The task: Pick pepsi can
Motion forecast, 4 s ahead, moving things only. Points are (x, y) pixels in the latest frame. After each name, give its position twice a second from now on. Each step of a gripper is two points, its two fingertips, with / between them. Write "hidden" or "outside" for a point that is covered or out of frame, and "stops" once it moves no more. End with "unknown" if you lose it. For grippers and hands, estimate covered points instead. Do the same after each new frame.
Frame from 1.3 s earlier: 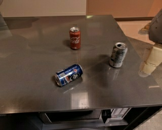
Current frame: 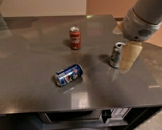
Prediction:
blue Pepsi can: (69, 75) (69, 75) (69, 75) (69, 75) (69, 75) (69, 75) (70, 74) (72, 71) (75, 64)
robot gripper with beige fingers: (123, 72)/(115, 32) (109, 74)/(97, 36) (99, 80)/(84, 43) (92, 85)/(75, 51) (87, 87)/(71, 55) (83, 87)/(70, 59) (81, 82)/(72, 62) (82, 76)/(76, 62) (86, 69)/(79, 54)

